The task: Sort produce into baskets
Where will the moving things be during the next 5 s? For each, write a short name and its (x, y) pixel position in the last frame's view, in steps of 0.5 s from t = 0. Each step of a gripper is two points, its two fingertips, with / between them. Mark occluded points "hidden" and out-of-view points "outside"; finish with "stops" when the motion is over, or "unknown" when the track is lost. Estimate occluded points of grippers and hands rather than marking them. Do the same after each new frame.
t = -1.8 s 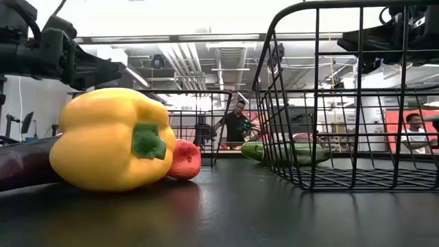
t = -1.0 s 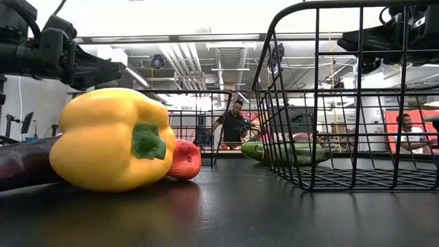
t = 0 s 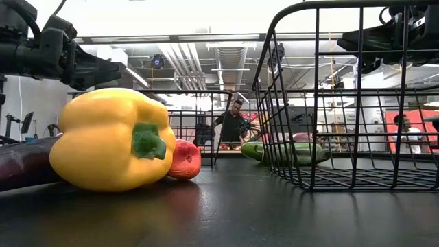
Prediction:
left gripper: (121, 75)/(126, 67) (121, 75)/(126, 67) (122, 76)/(124, 62) (122, 77)/(122, 57) (114, 79)/(114, 57) (94, 83)/(96, 66) (74, 87)/(78, 76) (73, 97)/(84, 92) (83, 103)/(95, 98) (85, 106)/(98, 102) (78, 114)/(89, 110)
right gripper: (337, 43)/(342, 34) (337, 43)/(342, 34) (337, 41)/(342, 32) (336, 40)/(341, 31) (336, 38)/(341, 29) (335, 37)/(340, 27) (335, 35)/(339, 24) (333, 39)/(337, 28) (331, 44)/(336, 34) (331, 45)/(335, 35) (323, 36)/(326, 27)

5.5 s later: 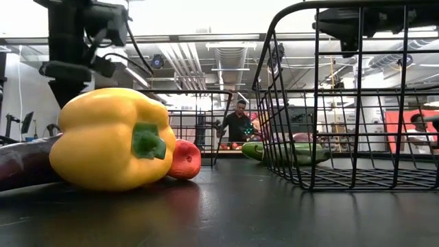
red apple: hidden hidden hidden hidden hidden (62, 133) (86, 101) (138, 51) (170, 62) (176, 97) (180, 108)
left gripper: (70, 123)/(77, 121) (72, 137)/(80, 133) (69, 144)/(79, 140) (68, 148)/(78, 143) (69, 148)/(79, 144) (62, 141)/(72, 138) (83, 105)/(92, 102) (134, 51)/(139, 51) (167, 64)/(170, 63) (169, 100)/(175, 98) (173, 111)/(179, 109)
right gripper: (312, 25)/(315, 16) (299, 25)/(302, 16) (294, 25)/(296, 15) (294, 25)/(296, 15) (294, 25)/(296, 15) (294, 25)/(296, 15) (294, 25)/(296, 15) (294, 25)/(296, 16) (296, 27)/(298, 16) (305, 41)/(307, 29) (306, 42)/(307, 30)

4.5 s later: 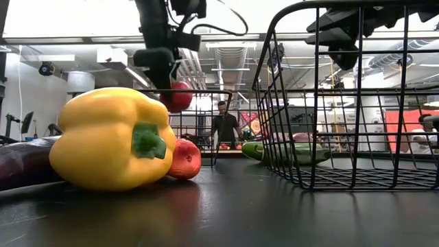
red apple: (176, 97) (180, 108) (180, 119) (180, 126) (181, 128) (181, 130) (180, 136) (180, 141) (179, 143) stops
left gripper: (169, 100)/(175, 98) (173, 111)/(179, 109) (173, 121)/(179, 119) (173, 128)/(179, 126) (173, 129)/(179, 127) (173, 131)/(179, 129) (172, 135)/(179, 133) (171, 139)/(178, 136) (171, 140)/(179, 137) (173, 135)/(180, 132) (176, 122)/(180, 118)

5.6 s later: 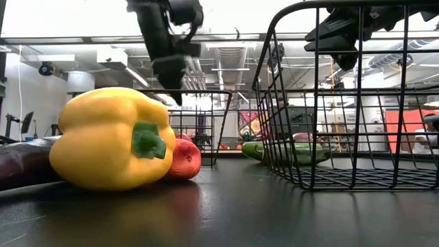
yellow bell pepper: (112, 139) (112, 139) (112, 139) (112, 139) (112, 139) (112, 139) (112, 139) (112, 139) (112, 139) (112, 139) (148, 63)
left gripper: (180, 106)/(181, 101) (187, 67)/(190, 64) (169, 49)/(176, 36) (133, 51)/(136, 48) (99, 49)/(105, 45) (108, 56)/(113, 52) (101, 73)/(126, 71) (94, 90)/(139, 89) (87, 117)/(139, 114) (86, 134)/(128, 123) (130, 51)/(157, 55)
right gripper: (304, 49)/(305, 38) (285, 35)/(287, 24) (265, 53)/(269, 40) (282, 40)/(286, 25) (274, 27)/(277, 12) (273, 3)/(276, 0) stops

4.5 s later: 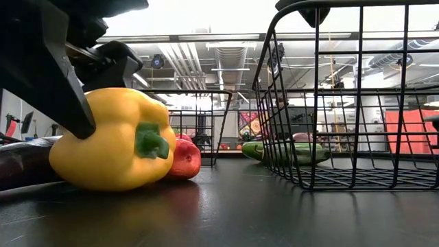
yellow bell pepper: (112, 139) (148, 63) hidden hidden hidden hidden hidden hidden hidden (407, 72) (383, 77)
left gripper: (86, 134)/(128, 123) (130, 51)/(157, 55) outside outside outside outside outside outside outside outside outside
right gripper: (275, 5)/(279, 0) (274, 4)/(279, 0) outside outside outside outside outside outside outside (381, 47)/(399, 39) (362, 51)/(378, 46)

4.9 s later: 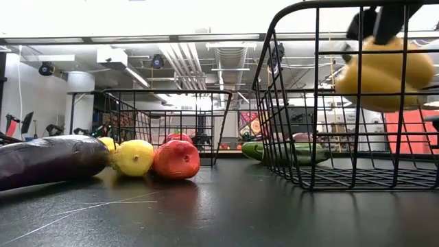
yellow bell pepper: (385, 74) (371, 89) (357, 103) (343, 117) (329, 130) (318, 140) (318, 140) (318, 140) (322, 141) stops
right gripper: (364, 48)/(379, 43) (357, 61)/(372, 59) (350, 74)/(366, 75) (343, 84)/(358, 86) (337, 86)/(345, 81) (333, 88)/(335, 77) outside (366, 7)/(375, 0) (368, 17)/(384, 24) outside outside

